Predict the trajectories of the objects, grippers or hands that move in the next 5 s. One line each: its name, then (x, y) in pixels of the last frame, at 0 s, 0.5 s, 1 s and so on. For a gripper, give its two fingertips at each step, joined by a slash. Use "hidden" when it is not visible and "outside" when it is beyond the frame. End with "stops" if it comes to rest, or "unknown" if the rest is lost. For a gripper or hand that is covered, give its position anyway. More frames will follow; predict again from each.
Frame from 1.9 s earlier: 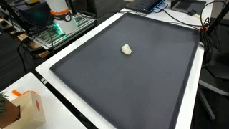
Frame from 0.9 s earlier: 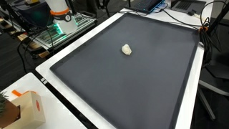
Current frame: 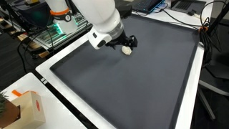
gripper: (115, 48)/(131, 49) (115, 54)/(130, 55) (115, 55)/(130, 55) (122, 52)/(136, 50) (129, 48)/(138, 45) (134, 47)/(140, 45) (136, 47)/(141, 45) (139, 47)/(142, 43) (134, 45)/(135, 42) (132, 43)/(132, 40) (132, 43)/(132, 39)

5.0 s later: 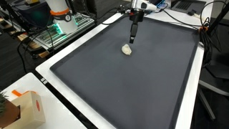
gripper: (132, 43)/(132, 39) (130, 46)/(132, 40) (128, 50)/(132, 42) (126, 50)/(133, 41) (123, 51)/(132, 42) (120, 51)/(130, 42) (118, 51)/(129, 42) (117, 46)/(129, 39) (120, 39)/(133, 34) (122, 35)/(135, 30) (121, 36)/(134, 32)

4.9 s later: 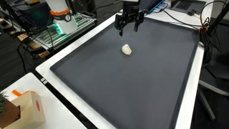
gripper: (121, 36)/(135, 32) (121, 42)/(133, 38) (119, 47)/(132, 43) (121, 50)/(129, 47) (124, 50)/(127, 49) (125, 49)/(127, 49) (123, 50)/(129, 48) (120, 49)/(133, 45) (120, 41)/(133, 37) (118, 34)/(132, 25) (113, 39)/(127, 29)

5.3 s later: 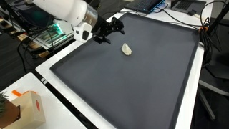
gripper: (110, 42)/(123, 33) (106, 49)/(118, 44) (108, 51)/(120, 48) (113, 51)/(126, 50) (117, 51)/(132, 51) (120, 52)/(135, 53) (124, 51)/(138, 50) (130, 49)/(139, 48) (134, 47)/(139, 46) (135, 48)/(138, 45) (133, 47)/(135, 43)

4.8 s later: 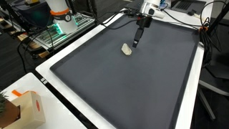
gripper: (135, 47)/(136, 44) (131, 46)/(132, 42) (128, 44)/(127, 40) (126, 43)/(124, 37) (126, 37)/(123, 30) (127, 30)/(123, 22) (130, 26)/(124, 18) (128, 31)/(124, 22) (128, 44)/(124, 33) (128, 50)/(125, 40) (128, 53)/(125, 44)

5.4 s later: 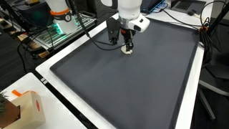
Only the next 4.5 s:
gripper: (128, 51)/(126, 47) (128, 50)/(127, 48) (129, 51)/(127, 45) (131, 52)/(127, 42) (132, 43)/(128, 32) (126, 42)/(127, 27) (118, 47)/(122, 31) (114, 53)/(120, 38) (115, 53)/(122, 40) (116, 54)/(126, 43)

